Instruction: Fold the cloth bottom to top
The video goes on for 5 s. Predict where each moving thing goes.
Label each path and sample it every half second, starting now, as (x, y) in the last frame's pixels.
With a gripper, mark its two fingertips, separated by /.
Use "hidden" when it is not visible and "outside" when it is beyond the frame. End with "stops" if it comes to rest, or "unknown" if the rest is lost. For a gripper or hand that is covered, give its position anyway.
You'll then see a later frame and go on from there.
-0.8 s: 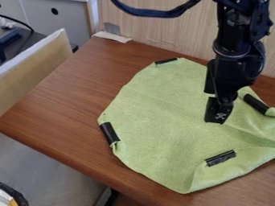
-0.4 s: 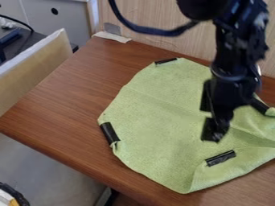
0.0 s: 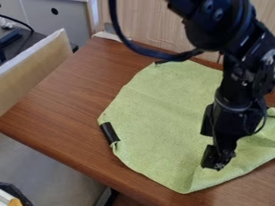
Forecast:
green cloth with black tape: (187, 124) (187, 124) (188, 123) (188, 122) (189, 122) (191, 114) (192, 106) (193, 100) (192, 97) stops
black robot gripper: (210, 168)/(207, 135) (188, 190)/(188, 154) (186, 194)/(185, 162) (189, 194)/(187, 169) (192, 194)/(189, 175) (197, 148)/(194, 136) (203, 103)/(199, 98) (200, 86)/(196, 83) (192, 88)/(190, 84) (193, 91)/(188, 80) (195, 95)/(188, 69)

